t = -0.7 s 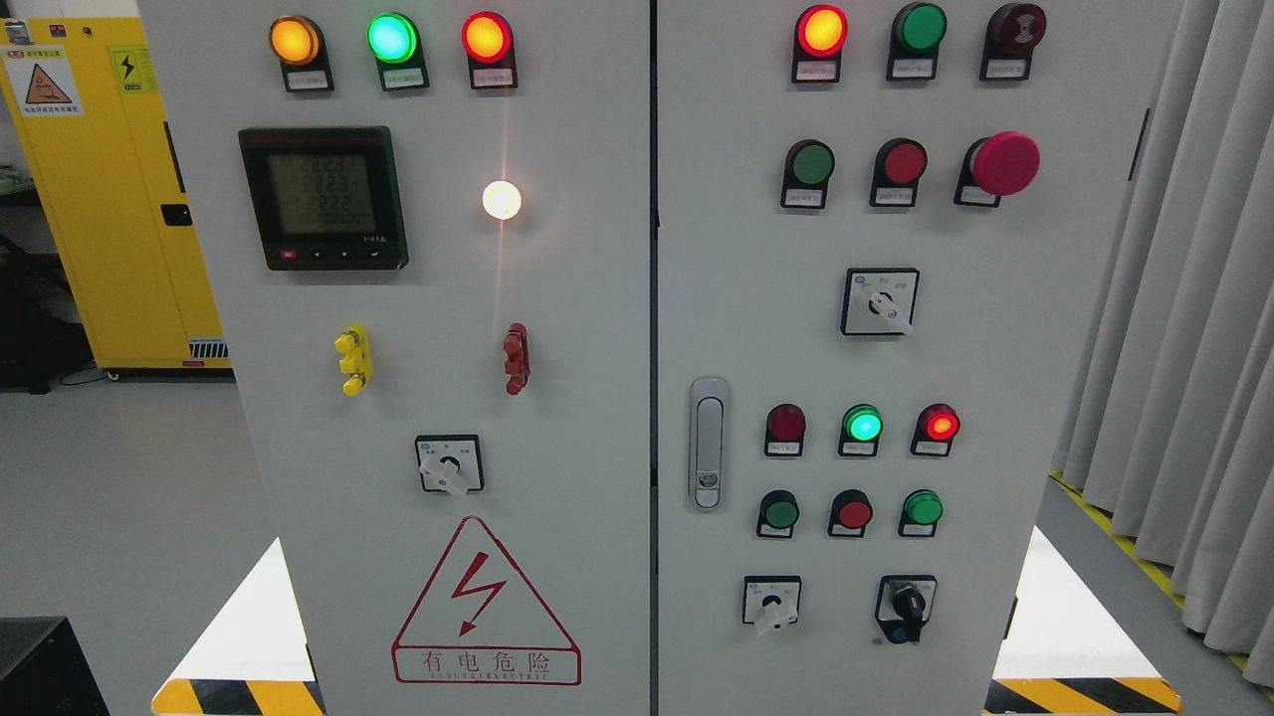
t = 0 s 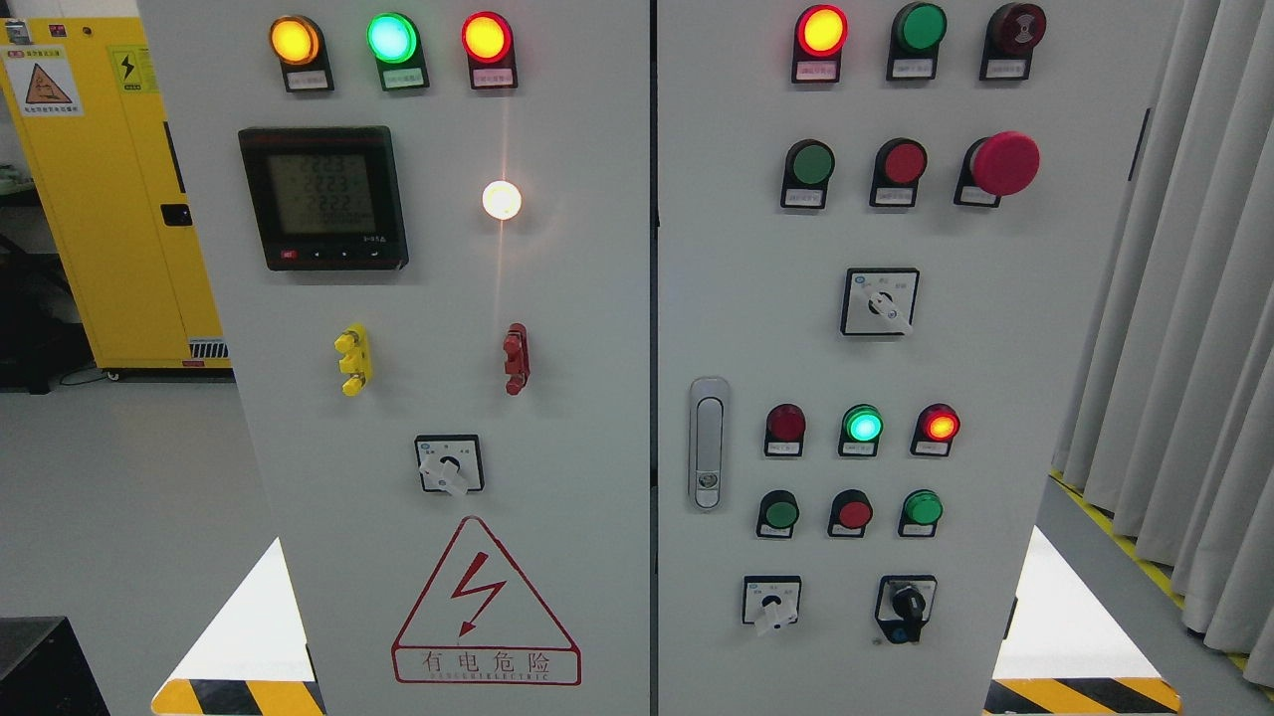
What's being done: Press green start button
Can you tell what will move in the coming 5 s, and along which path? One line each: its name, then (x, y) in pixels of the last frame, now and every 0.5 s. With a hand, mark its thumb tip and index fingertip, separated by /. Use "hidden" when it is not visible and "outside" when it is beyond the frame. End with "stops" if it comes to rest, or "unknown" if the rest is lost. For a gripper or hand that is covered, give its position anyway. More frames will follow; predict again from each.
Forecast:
gray robot hand: outside (748, 714)/(778, 648) (752, 695)/(771, 615) (757, 669)/(762, 573) (763, 645)/(758, 536) (776, 626)/(776, 523) (786, 620)/(786, 518) (788, 620)/(787, 519) (790, 618)/(789, 515) (789, 617)/(794, 513) (775, 632)/(802, 520)

